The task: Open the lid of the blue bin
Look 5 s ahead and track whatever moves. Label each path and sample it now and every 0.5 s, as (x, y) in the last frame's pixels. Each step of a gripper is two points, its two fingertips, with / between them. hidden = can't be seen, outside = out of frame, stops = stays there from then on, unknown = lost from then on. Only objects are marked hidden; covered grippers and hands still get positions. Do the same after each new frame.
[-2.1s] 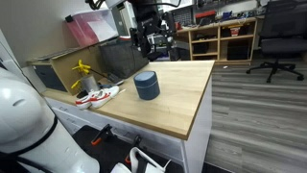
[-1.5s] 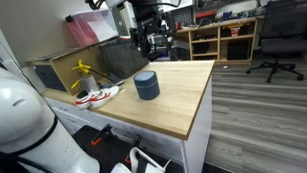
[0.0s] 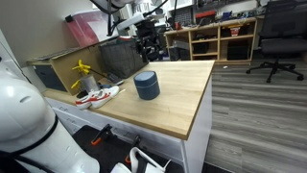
gripper: (161, 60)/(146, 62) (154, 59)/(141, 60) (151, 65)/(140, 66) (146, 71)/(141, 71) (142, 70)/(142, 70) (141, 72)/(141, 72) (141, 77)/(141, 77) stops

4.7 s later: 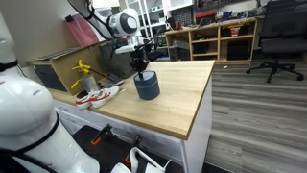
blue bin lid: (144, 76) (145, 74) (147, 71) (149, 68) stops
gripper: (142, 78)/(142, 78) (143, 73)/(143, 73) (147, 57)/(147, 57) (149, 51)/(149, 51) (146, 46)/(146, 46) (138, 41)/(137, 41) (135, 33)/(125, 35) (134, 29)/(118, 33) (131, 30)/(115, 33) (128, 35)/(113, 37) (127, 35)/(111, 37)

